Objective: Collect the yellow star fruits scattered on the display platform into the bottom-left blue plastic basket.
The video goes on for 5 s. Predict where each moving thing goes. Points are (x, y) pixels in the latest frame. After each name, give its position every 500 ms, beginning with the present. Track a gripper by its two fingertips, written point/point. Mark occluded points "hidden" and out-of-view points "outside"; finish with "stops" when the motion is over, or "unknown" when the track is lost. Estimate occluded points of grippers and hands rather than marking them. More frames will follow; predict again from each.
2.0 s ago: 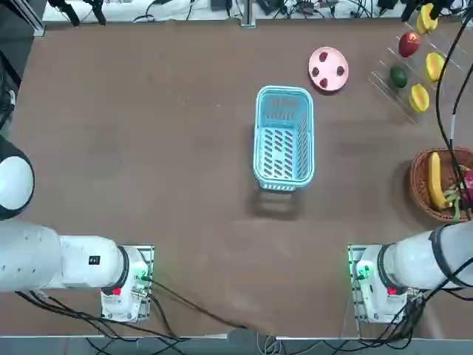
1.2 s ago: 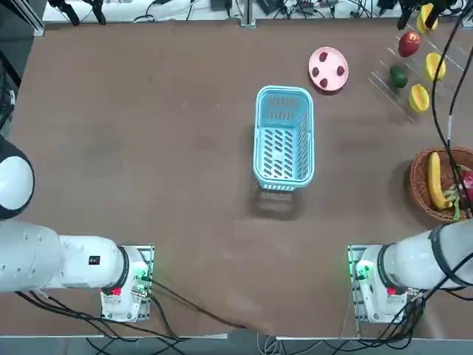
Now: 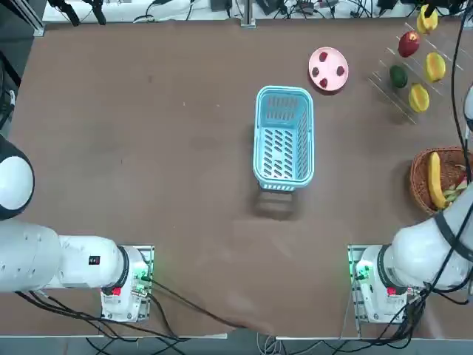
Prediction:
right gripper: (426, 16)/(452, 13) (437, 11)/(458, 9) (439, 15)/(460, 13) (431, 16)/(453, 15) (426, 17)/(448, 16) (423, 18)/(443, 17) (424, 19)/(440, 18) (427, 18)/(437, 18) (427, 18)/(437, 18) (429, 19)/(438, 18) (418, 19)/(428, 18)

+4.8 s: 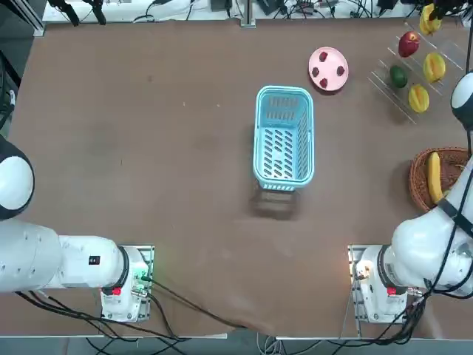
yellow star fruit: (430, 19) (407, 20) (383, 30) (353, 67) (313, 108) (293, 154) (290, 146) (286, 141) stops
right gripper: (430, 20)/(440, 19) (406, 17)/(415, 18) (382, 24)/(391, 26) (353, 60)/(362, 63) (312, 101)/(320, 105) (294, 130)/(304, 134) (305, 102)/(325, 110) (357, 67)/(380, 75) (414, 47)/(438, 53) (443, 61)/(467, 61) (442, 65)/(464, 63)

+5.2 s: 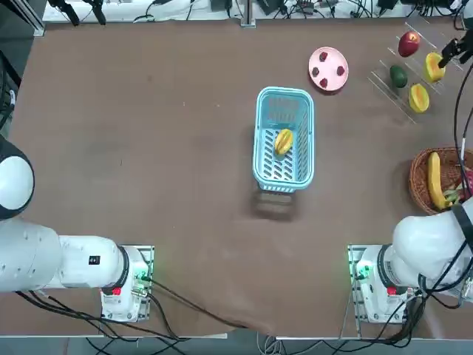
yellow star fruit: (435, 67) (435, 67) (435, 67) (435, 67) (434, 67) (434, 67) (434, 65) (420, 70) (388, 83) (357, 96) (320, 117)
right gripper: (440, 67)/(462, 62) (429, 64)/(449, 63) (427, 62)/(447, 61) (427, 62)/(446, 61) (428, 62)/(444, 61) (430, 62)/(441, 61) (432, 59)/(441, 58) (418, 63)/(427, 63) (387, 75)/(396, 76) (356, 87)/(364, 88) (319, 108)/(327, 111)

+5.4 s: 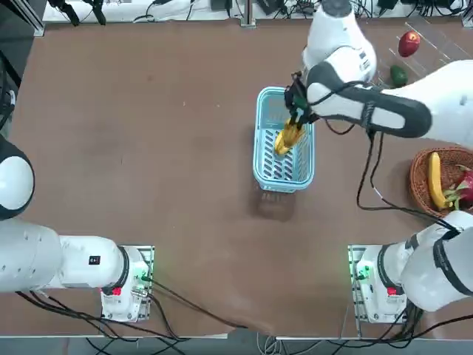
yellow star fruit: (283, 142) (277, 137) stops
yellow star fruit: (292, 132) (288, 161) (271, 168) stops
right gripper: (292, 124)/(299, 129) (288, 124)/(304, 133) (312, 83)/(334, 95) (369, 70)/(393, 76) (426, 56)/(452, 57) (430, 81)/(452, 79) (428, 98)/(449, 95) (420, 101)/(440, 99) stops

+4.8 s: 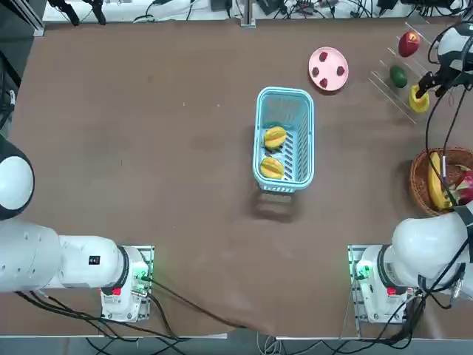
yellow star fruit: (419, 98) (419, 98) (419, 98) (419, 98) (419, 98) (419, 98) (419, 98) (420, 97) (419, 94) (399, 92) (349, 111)
right gripper: (418, 97)/(438, 95) (418, 99)/(437, 98) (418, 102)/(436, 101) (417, 102)/(436, 102) (417, 99)/(435, 100) (417, 98)/(433, 98) (418, 96)/(429, 97) (419, 96)/(428, 96) (419, 91)/(428, 92) (399, 87)/(408, 89) (348, 105)/(357, 109)

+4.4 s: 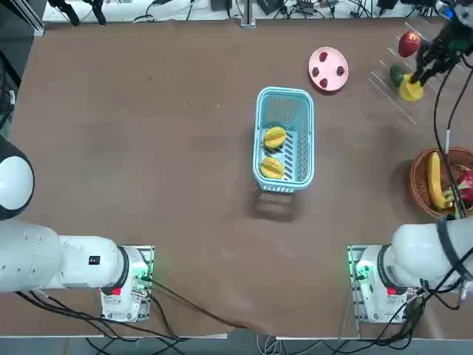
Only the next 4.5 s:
yellow star fruit: (411, 87) (361, 106) (312, 125) (290, 143) (281, 158) stops
right gripper: (412, 82)/(421, 84) (361, 101)/(370, 104) (310, 119)/(318, 124) (295, 116)/(309, 125) (302, 95)/(325, 108) (353, 44)/(379, 54) (402, 25)/(432, 27) (419, 23)/(450, 21) (419, 21)/(450, 20) (413, 20)/(444, 19)

